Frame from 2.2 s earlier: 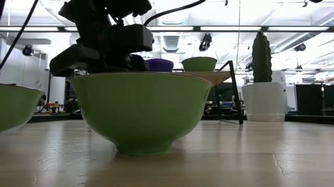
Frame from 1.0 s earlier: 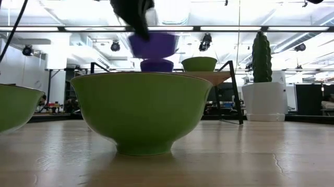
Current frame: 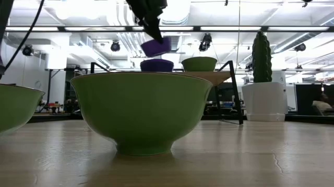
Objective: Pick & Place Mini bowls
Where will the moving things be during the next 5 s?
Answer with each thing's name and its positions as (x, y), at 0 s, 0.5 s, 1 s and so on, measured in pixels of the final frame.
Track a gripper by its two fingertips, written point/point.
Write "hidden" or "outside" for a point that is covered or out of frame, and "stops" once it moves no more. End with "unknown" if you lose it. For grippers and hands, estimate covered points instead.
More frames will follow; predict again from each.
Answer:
purple mini bowl: (157, 47) (157, 52) (154, 57) (154, 61) (154, 64) (153, 65) (153, 65) (153, 65) (153, 65) (153, 65) hidden
green ceramic bowl: (142, 110) (142, 110) (142, 110) (142, 110) (142, 110) (142, 110) (142, 110) (142, 110) (142, 110) (150, 108) (171, 89)
robot's left gripper: (160, 38)/(160, 38) (160, 43)/(160, 43) (158, 48)/(158, 48) (156, 54)/(156, 55) (156, 51)/(157, 51) (158, 30)/(158, 29) (157, 1)/outside outside outside outside outside
robot's right gripper: outside/(307, 1) outside outside outside outside outside outside (202, 34)/(188, 41) (192, 46)/(179, 53) (185, 104)/(176, 100) (191, 93)/(191, 92)

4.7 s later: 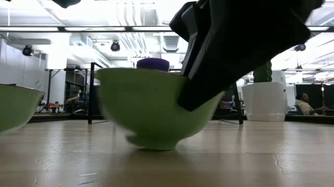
green ceramic bowl: (158, 106) (180, 77) (194, 27) (195, 22) (195, 16) (196, 36) (198, 52) (199, 59) (200, 60) stops
robot's right gripper: (184, 105)/(180, 103) (193, 66)/(193, 66) (206, 14)/(205, 14) outside (190, 8)/(190, 8) (191, 35)/(191, 35) (192, 50)/(192, 50) (191, 56)/(191, 56) stops

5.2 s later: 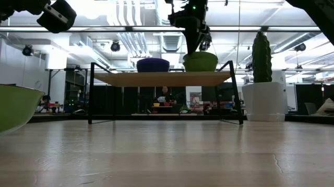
robot's right gripper: (189, 55)/(191, 55) (188, 50)/(189, 50) (190, 53)/(190, 53) (190, 54)/(190, 54) (190, 55)/(190, 55) (191, 53)/(191, 53) (173, 41)/(173, 41) (144, 22)/(143, 23) (152, 43)/(151, 44) (161, 57)/(160, 57) (163, 54)/(162, 54)

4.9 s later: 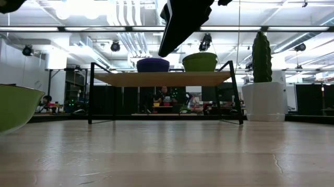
green ceramic bowl: (3, 109) (3, 109) (5, 110) (11, 109) (22, 82) (38, 53) (60, 41) (91, 51) (122, 62) (149, 54) (174, 35)
robot's left gripper: outside outside outside outside outside outside outside outside outside (47, 10)/(25, 3) (44, 10)/(22, 2)
robot's right gripper: (163, 55)/(161, 55) (165, 51)/(164, 52) (165, 51)/(164, 52) (149, 34)/(148, 37) (96, 4)/(96, 12) (78, 7)/(80, 19) (77, 4)/(77, 15) (81, 11)/(81, 12) (114, 53)/(114, 53) (149, 37)/(149, 37) (173, 7)/(173, 7)

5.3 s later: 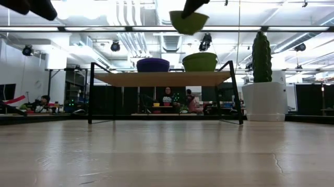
green ceramic bowl: (188, 23) (196, 41) (199, 50) (201, 55) stops
robot's left gripper: (48, 15)/(26, 10) outside outside outside outside outside outside outside outside (77, 3)/(77, 3) (70, 11)/(70, 11)
robot's right gripper: (182, 17)/(182, 17) (189, 37)/(189, 37) (193, 47)/(193, 47) (195, 51)/(195, 51) (193, 54)/(193, 54) (193, 54)/(193, 54) (187, 43)/(188, 43) (174, 26)/(174, 26) (201, 3)/(201, 3) outside outside

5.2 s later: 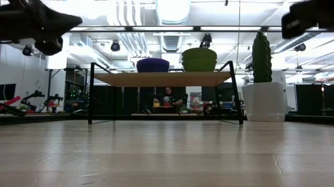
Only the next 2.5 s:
robot's right gripper: (291, 5)/(291, 5) (294, 46)/(294, 46) (294, 55)/(294, 55) stops

